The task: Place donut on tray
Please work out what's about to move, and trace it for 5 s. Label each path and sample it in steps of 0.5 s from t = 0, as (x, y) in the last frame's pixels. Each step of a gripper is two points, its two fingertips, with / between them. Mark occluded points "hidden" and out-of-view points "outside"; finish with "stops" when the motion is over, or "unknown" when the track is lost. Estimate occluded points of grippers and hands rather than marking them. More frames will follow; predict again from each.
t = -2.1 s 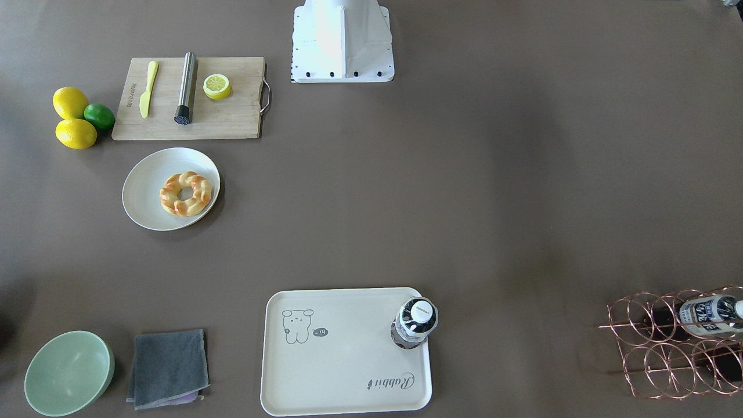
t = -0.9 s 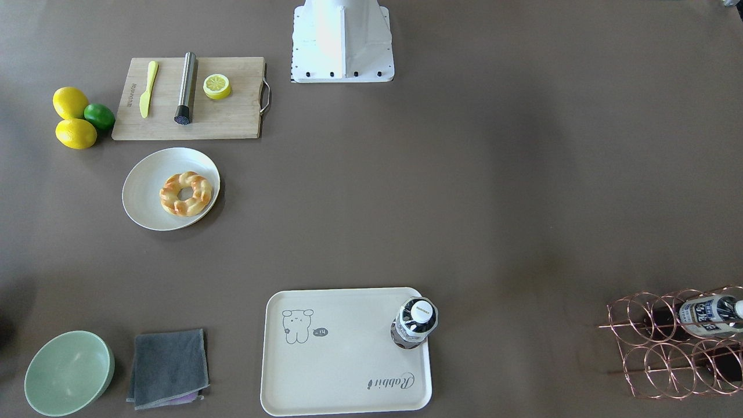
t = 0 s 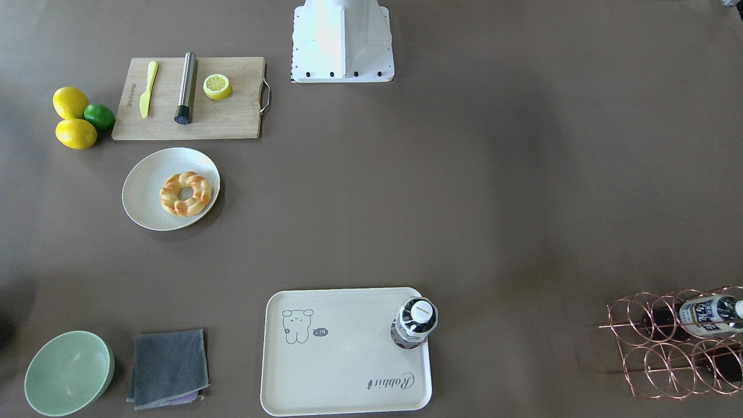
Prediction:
black robot gripper: outside outside outside outside outside outside outside (81, 189)/(41, 195) (107, 187)/(71, 192) (134, 185)/(101, 189) (142, 183)/(118, 187)

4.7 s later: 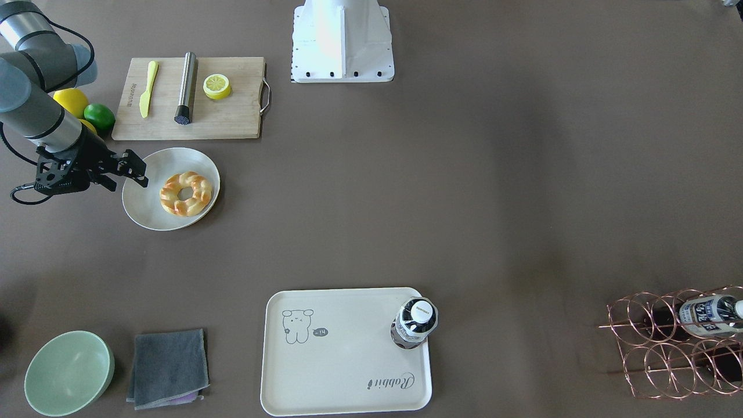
white plate: (171, 189) (173, 187) (178, 192) (203, 233) (227, 274) (279, 323) (317, 350) (321, 348) stops
golden twisted donut: (186, 194) (188, 192) (194, 197) (219, 239) (245, 282) (294, 333) (329, 361) (334, 358) stops
black robot gripper: (146, 183)/(115, 188) (138, 183)/(121, 186) (135, 189)/(130, 190) (158, 226)/(154, 227) (182, 262)/(177, 264) (234, 301)/(230, 302) (277, 322)/(271, 320) (291, 322)/(273, 318) (303, 322)/(274, 315) (302, 318)/(268, 307) (279, 303)/(242, 292)

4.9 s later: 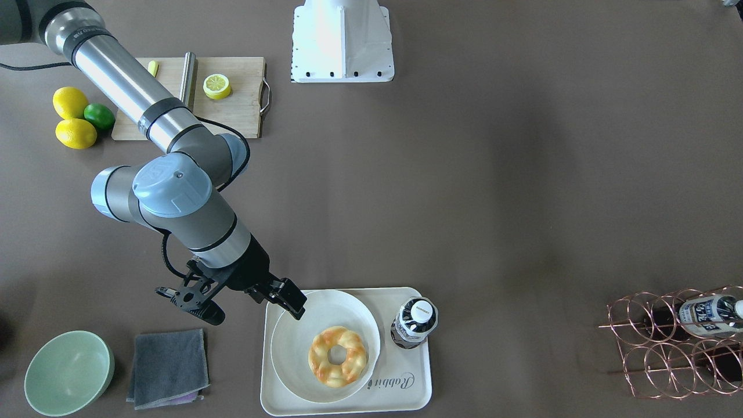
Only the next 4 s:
black robot gripper: (301, 315)/(264, 302) (219, 271)/(182, 266) outside outside outside outside outside outside outside

